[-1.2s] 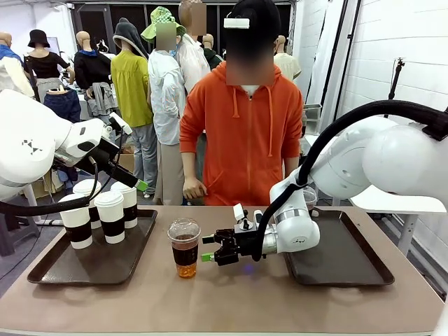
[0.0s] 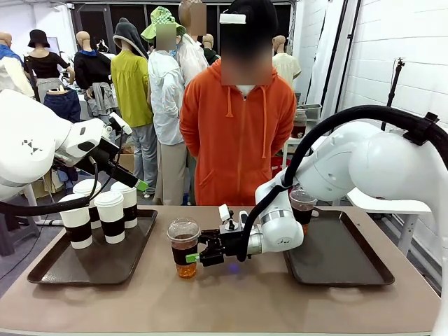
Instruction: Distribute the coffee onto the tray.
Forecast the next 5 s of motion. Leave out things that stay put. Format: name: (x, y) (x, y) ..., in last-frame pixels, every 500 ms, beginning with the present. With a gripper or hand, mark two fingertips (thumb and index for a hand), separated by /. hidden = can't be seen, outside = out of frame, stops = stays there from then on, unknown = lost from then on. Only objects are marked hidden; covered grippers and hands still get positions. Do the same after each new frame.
clear plastic coffee cup with black sleeve: (184, 248) (183, 248) (183, 249) (189, 241) (195, 234) (231, 217) (257, 212) (260, 213) (274, 214) (293, 215) (304, 220)
robot's right gripper: (187, 242)/(186, 258) (181, 244)/(180, 260) (176, 250)/(177, 264) (174, 252)/(175, 263) (187, 236)/(187, 247) (221, 218)/(221, 227) (251, 214)/(251, 223) (251, 216)/(251, 225) (257, 217)/(258, 226) (283, 219)/(283, 227) (299, 221)/(299, 229)

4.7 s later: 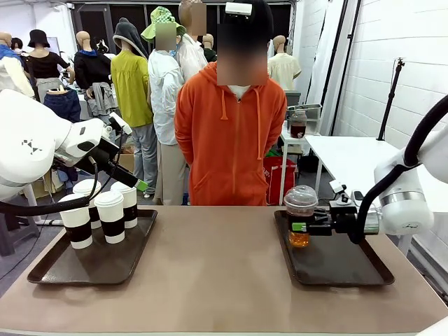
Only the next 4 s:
clear plastic coffee cup with black sleeve: (300, 216) (307, 223) (307, 229) (307, 232) stops
hand on the left: outside outside outside outside (197, 200)/(194, 207) (196, 198)/(193, 205) (197, 197)/(193, 205) (194, 205)/(189, 210) (190, 207)/(186, 213)
hand on the right: outside outside outside outside outside (277, 197)/(281, 204) (279, 195)/(282, 203) (285, 200)/(289, 206) (290, 201)/(293, 207)
robot's right gripper: (292, 218)/(292, 226) (300, 224)/(301, 232) (299, 231)/(302, 240) (298, 234)/(301, 243) (298, 235)/(301, 244) (301, 236)/(306, 248) (314, 239)/(318, 250) (325, 242)/(328, 254) (324, 242)/(327, 254)

